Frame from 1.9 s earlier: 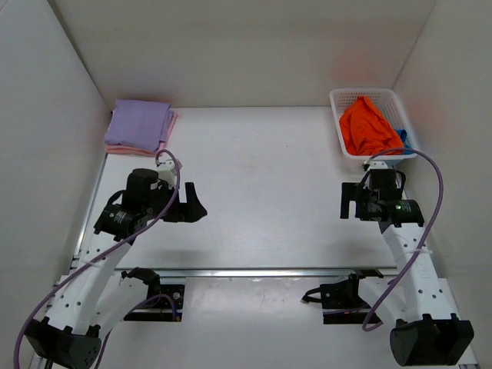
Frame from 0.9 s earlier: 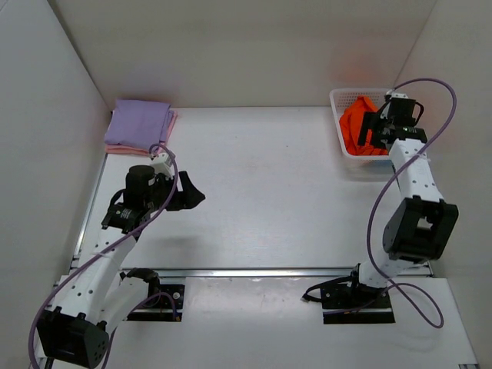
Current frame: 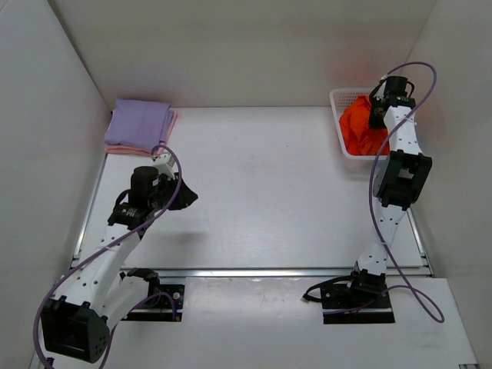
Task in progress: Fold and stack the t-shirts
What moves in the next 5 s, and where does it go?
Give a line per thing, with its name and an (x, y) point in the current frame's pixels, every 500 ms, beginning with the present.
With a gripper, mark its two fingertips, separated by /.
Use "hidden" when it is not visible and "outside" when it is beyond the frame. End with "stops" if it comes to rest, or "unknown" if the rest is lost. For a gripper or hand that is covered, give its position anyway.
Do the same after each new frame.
orange t-shirt: (367, 129) (326, 159) (284, 189) (274, 199) (275, 199) (274, 200) (263, 196) (247, 194) (235, 185) (237, 187) (238, 188)
robot's left gripper: (194, 195)/(198, 195) (192, 187)/(202, 188) (188, 171)/(202, 172) (222, 211)/(238, 212) (235, 233)/(253, 234) (248, 226)/(258, 225) (207, 190)/(207, 190) (173, 177)/(173, 177) (156, 144)/(156, 144) (171, 159)/(187, 157) (184, 222)/(201, 219)
robot's right gripper: (373, 125)/(373, 125) (396, 73)/(396, 73) (301, 144)/(301, 144) (283, 169)/(304, 166) (281, 208)/(296, 205) (275, 210)/(279, 209) (298, 171)/(298, 171) (341, 155)/(341, 155) (338, 169)/(338, 169) (323, 198)/(323, 198) (315, 203)/(315, 203)

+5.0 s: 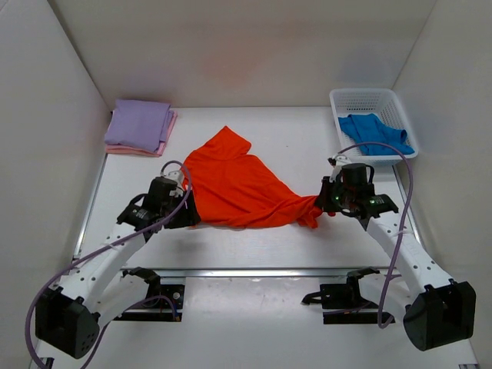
orange t-shirt: (238, 188) (238, 188) (240, 188) (242, 188) (244, 186) (245, 181) (246, 178) (238, 188) (234, 195) stops
robot's left gripper: (184, 221)/(201, 218) (189, 224)/(201, 222) (172, 194)/(172, 194) (181, 226)/(196, 223) (191, 226)/(202, 224) (181, 179)/(181, 179) (177, 156)/(177, 156) (171, 158)/(174, 158) (180, 203)/(194, 203) (184, 216)/(199, 215) (198, 214)/(198, 214)
robot's right gripper: (316, 202)/(316, 202) (313, 202)/(313, 202) (325, 194)/(325, 194) (320, 193)/(320, 193) (315, 194)/(315, 194) (329, 193)/(329, 193) (330, 195)/(330, 195) (330, 197)/(330, 197) (322, 204)/(322, 204) (319, 209)/(319, 209) (314, 210)/(322, 209)

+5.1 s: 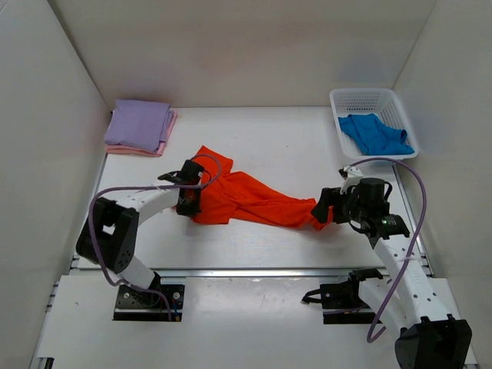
orange t-shirt: (237, 196) (231, 200) (226, 204) (226, 204) (226, 185) (227, 165) (236, 188) (240, 195) stops
robot's left gripper: (193, 215)/(193, 215) (148, 175)/(148, 175) (154, 190)/(154, 190) (160, 195)/(160, 195) (167, 199)/(167, 199) (152, 119)/(152, 119) (159, 149)/(159, 149) (170, 182)/(170, 182) (173, 186)/(173, 186) (174, 189)/(174, 189) (175, 190)/(175, 190)
robot's right gripper: (313, 211)/(330, 208) (324, 207)/(341, 209) (307, 218)/(316, 220) (298, 219)/(305, 220) (301, 211)/(301, 211) (327, 152)/(327, 152) (323, 176)/(330, 177) (308, 196)/(319, 196) (301, 198)/(316, 196) (299, 193)/(316, 188) (298, 195)/(304, 192)

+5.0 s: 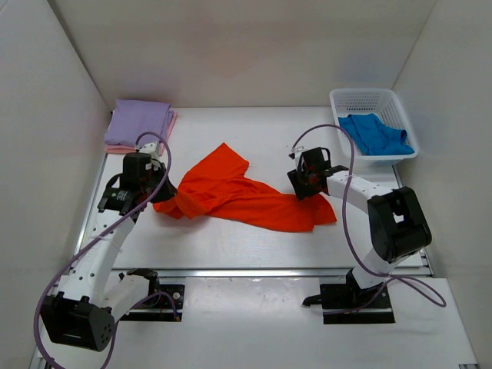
orange t-shirt: (240, 195) (241, 195) (241, 195) (241, 196) (241, 196) (241, 196) (235, 187) (233, 141) (225, 152) (235, 123) (238, 123)
robot's left gripper: (175, 190)/(175, 190) (175, 192)/(175, 192) (176, 191)/(176, 191) (180, 193)/(180, 193) (180, 194)/(180, 194) (182, 194)/(182, 194) (176, 164)/(176, 164) (127, 75)/(127, 75) (139, 72)/(139, 72) (162, 73)/(162, 73) (157, 94)/(157, 94)
robot's right gripper: (298, 194)/(307, 190) (303, 191)/(303, 191) (303, 195)/(303, 195) (299, 231)/(307, 227) (289, 229)/(298, 224) (291, 229)/(292, 228) (299, 201)/(299, 201) (366, 120)/(366, 120) (341, 112)/(341, 112) (318, 84)/(318, 84) (340, 110)/(340, 110)

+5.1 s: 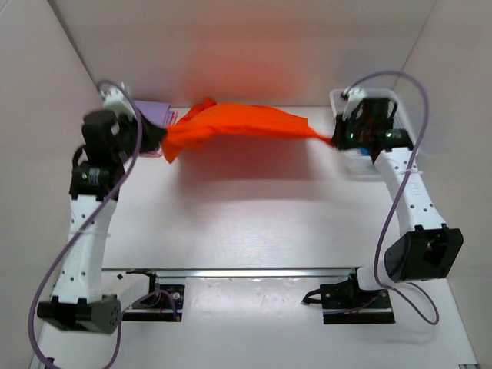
orange t-shirt: (238, 125) (247, 199) (248, 204) (248, 204) (248, 204) (249, 203) (250, 201) (250, 201) (250, 198) stops
robot's left gripper: (165, 129)/(165, 129) (181, 217)/(181, 217) (183, 211)/(183, 211) (185, 204)/(185, 204) (186, 199)/(186, 199) (192, 190)/(192, 190) (177, 176)/(190, 175) (184, 212)/(195, 212) (186, 224)/(194, 226) (183, 233)/(190, 235) (186, 212)/(191, 212)
robot's right gripper: (331, 142)/(331, 142) (330, 219)/(330, 219) (330, 231)/(330, 231) (333, 235)/(333, 235) (338, 236)/(338, 236) (337, 238)/(337, 238) (335, 231)/(349, 233) (315, 214)/(327, 215) (308, 204)/(319, 205) (306, 196)/(317, 197) (306, 198)/(317, 198)

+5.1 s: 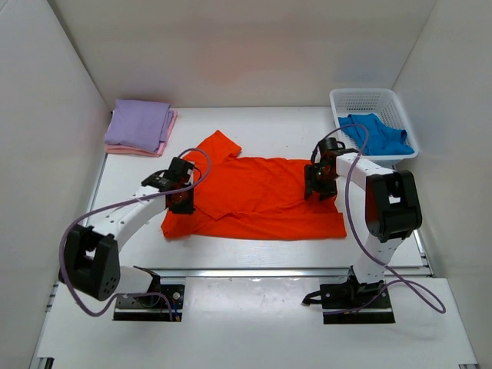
robot's left gripper: (188, 213)/(193, 213) (194, 226)/(198, 226) (190, 228)/(191, 228) (182, 210)/(194, 208) (188, 161)/(199, 159) (190, 143)/(202, 140) (188, 143)/(203, 139) (186, 150)/(204, 145) (188, 145)/(205, 143) (199, 147)/(199, 147) (194, 150)/(194, 150)
robot's right gripper: (306, 198)/(317, 199) (305, 198)/(316, 198) (305, 198)/(316, 199) (296, 195)/(312, 193) (306, 156)/(319, 159) (307, 153)/(322, 158) (310, 156)/(325, 162) (312, 156)/(323, 160) (311, 156)/(323, 160) (315, 157)/(315, 157) (316, 157)/(316, 157)

